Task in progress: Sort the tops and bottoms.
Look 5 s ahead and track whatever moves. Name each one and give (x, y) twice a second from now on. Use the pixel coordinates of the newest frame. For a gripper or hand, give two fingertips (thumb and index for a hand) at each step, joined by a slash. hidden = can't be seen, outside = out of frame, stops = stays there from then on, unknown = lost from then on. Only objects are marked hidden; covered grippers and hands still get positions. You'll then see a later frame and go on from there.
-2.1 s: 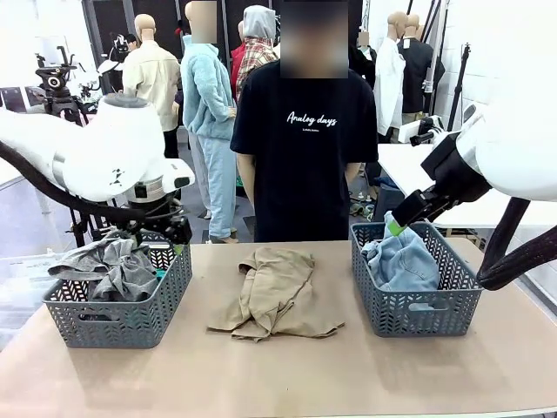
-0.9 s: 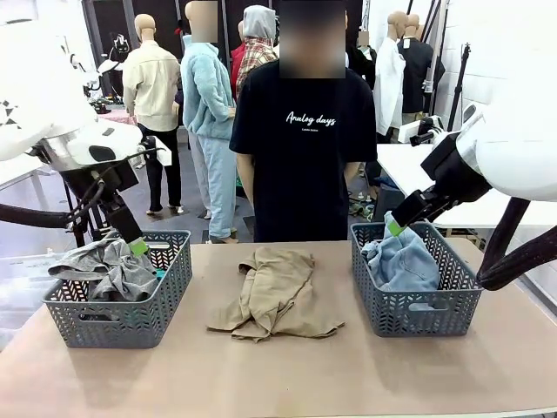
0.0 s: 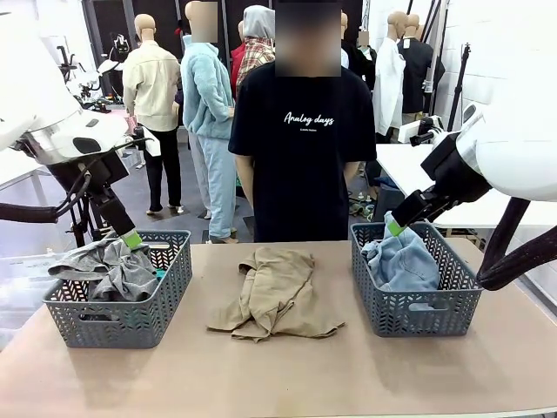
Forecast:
robot's right gripper: (427, 219)/(392, 231) (427, 219)/(392, 231) (427, 219)/(392, 231) (426, 220)/(392, 232) (361, 212)/(333, 223) (301, 231)/(275, 240) (292, 254)/(268, 263) (293, 249)/(267, 259) (295, 247)/(265, 261) (285, 256)/(255, 265) (287, 273)/(257, 281)

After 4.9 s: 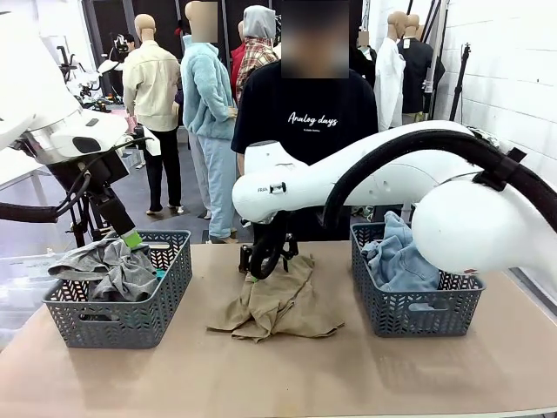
khaki trousers: (276, 296) (276, 298) (276, 299) (277, 301) (281, 293) (286, 283) (287, 274) stops
human hand on the left: outside outside outside outside outside outside outside outside outside (253, 235)/(249, 242) (193, 204)/(183, 210)
robot's right gripper: (286, 270)/(256, 279) (286, 276)/(258, 284) (279, 282)/(266, 285) (272, 280)/(270, 281) (272, 267)/(270, 268) (277, 220)/(274, 221) (280, 200)/(277, 201) stops

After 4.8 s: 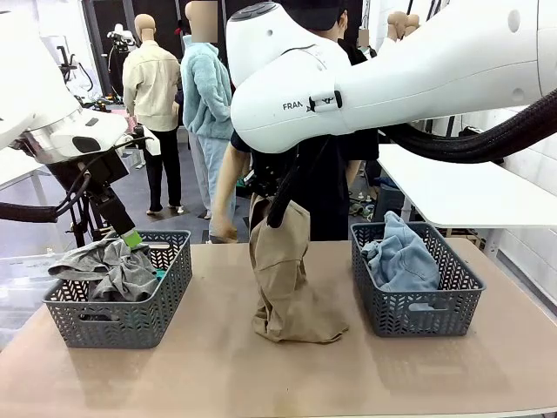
khaki trousers: (288, 275) (288, 275) (288, 275) (288, 275) (288, 275) (288, 275) (288, 275) (257, 240) (225, 204) (204, 180) (200, 174)
human hand on the left: (234, 237)/(225, 244) (132, 154)/(119, 160) (124, 170)/(113, 184) (128, 180)/(120, 197) (128, 181)/(121, 197) (127, 180)/(120, 196) (126, 179)/(119, 194) (124, 173)/(120, 189) (122, 168)/(120, 184) (120, 164)/(120, 181) (119, 164)/(119, 181)
robot's left gripper: (134, 244)/(119, 221) (134, 244)/(119, 221) (134, 244)/(119, 221) (134, 244)/(119, 221) (133, 242)/(118, 220) (88, 206)/(71, 181) (63, 192)/(45, 167) stops
robot's right gripper: (281, 203)/(278, 204) (281, 203)/(278, 204) (281, 203)/(278, 204) (281, 203)/(278, 204) (281, 203)/(278, 204) (281, 203)/(278, 204) (281, 203)/(278, 204) (254, 159)/(250, 160) (219, 96)/(215, 97) (184, 57)/(180, 58) (189, 68)/(185, 69)

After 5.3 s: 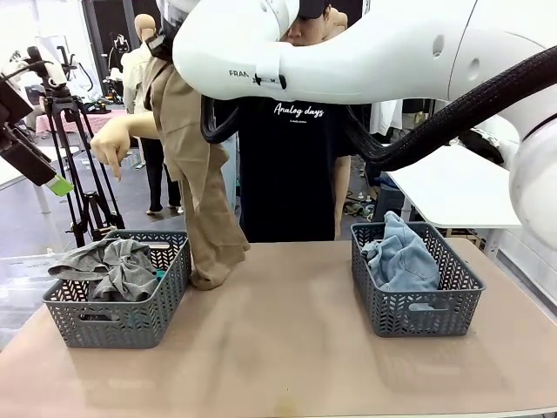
khaki trousers: (197, 171) (184, 129) (155, 122) (148, 109) (127, 121) (115, 148) (122, 176) (127, 188) (132, 203) (138, 237) (137, 261)
human hand on the left: (117, 164)/(118, 180) (117, 163)/(118, 179) (114, 162)/(117, 179) (116, 160)/(119, 177) (142, 174)/(143, 189) (237, 228)/(230, 237) (235, 238)/(229, 246) (229, 240)/(224, 248) (231, 235)/(227, 244) (238, 228)/(237, 239) outside
robot's right gripper: (188, 61)/(184, 62) outside outside outside outside (110, 7)/(106, 7) (122, 78)/(118, 78) (128, 107)/(125, 107) (130, 122)/(126, 122) (141, 189)/(138, 188) (136, 242)/(133, 243)

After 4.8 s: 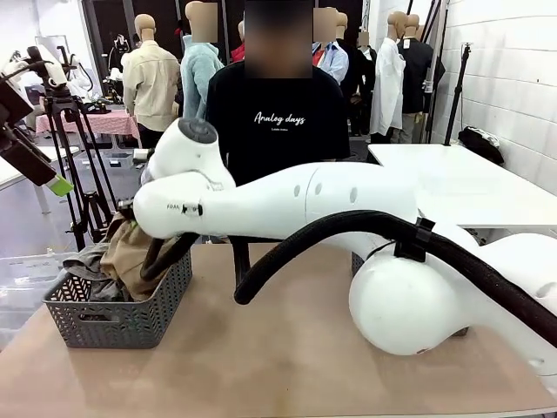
khaki trousers: (139, 259) (134, 266) (132, 271) (136, 265) stops
robot's right gripper: (141, 225)/(138, 225) (133, 264)/(130, 265) (134, 278)/(131, 279) (138, 245)/(123, 245) (148, 217)/(113, 219) (161, 216)/(122, 219) stops

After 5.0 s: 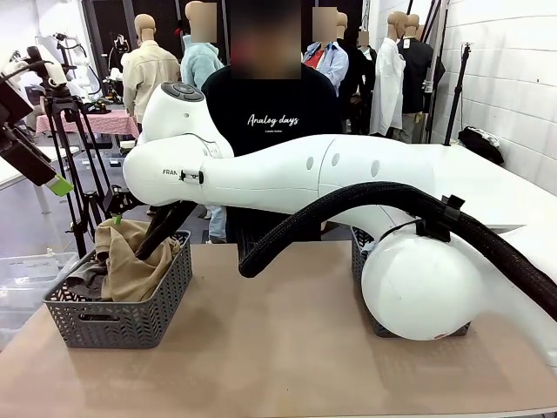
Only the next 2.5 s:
robot's right gripper: (160, 216)/(121, 218) (161, 214)/(122, 217) (199, 183)/(161, 184) (277, 189)/(234, 191) (330, 216)/(283, 212) (330, 215)/(283, 211)

